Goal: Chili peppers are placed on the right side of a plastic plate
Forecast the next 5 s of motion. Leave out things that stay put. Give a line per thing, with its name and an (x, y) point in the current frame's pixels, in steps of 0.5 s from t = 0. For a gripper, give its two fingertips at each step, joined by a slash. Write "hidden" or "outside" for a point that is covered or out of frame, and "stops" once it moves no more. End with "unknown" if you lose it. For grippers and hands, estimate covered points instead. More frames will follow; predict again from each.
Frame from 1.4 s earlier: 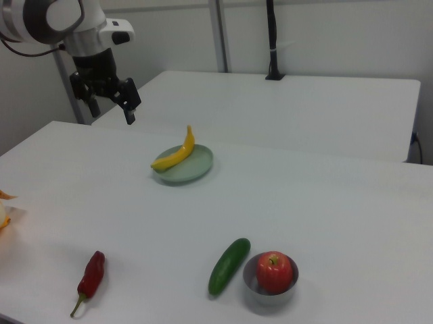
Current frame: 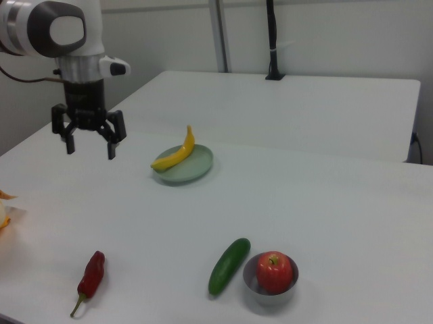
red chili pepper: (91, 278) (91, 278) (91, 278) (91, 278) (91, 278) (91, 278) (106, 255) (139, 207) (175, 171) (214, 153) (221, 163)
gripper: (110, 159)/(73, 154) (94, 197)/(56, 190) (97, 235)/(60, 233) (104, 260)/(67, 260) (108, 277)/(73, 279) (99, 283)/(84, 284) (104, 270)/(90, 271) (137, 215)/(123, 216) (184, 174)/(171, 174) (220, 164)/(209, 162) (232, 168)/(222, 167)

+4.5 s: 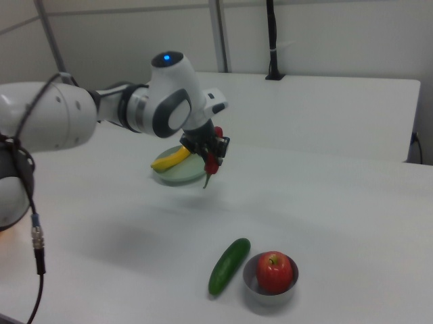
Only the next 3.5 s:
red chili pepper: (214, 153) (221, 162) (228, 172) (228, 174) stops
gripper: (220, 164)/(208, 162) (232, 168)/(221, 167) (233, 168)/(217, 168) (239, 162)/(213, 162) (232, 140)/(205, 142) (203, 124)/(177, 118) (140, 119)/(113, 111) (119, 123)/(92, 114)

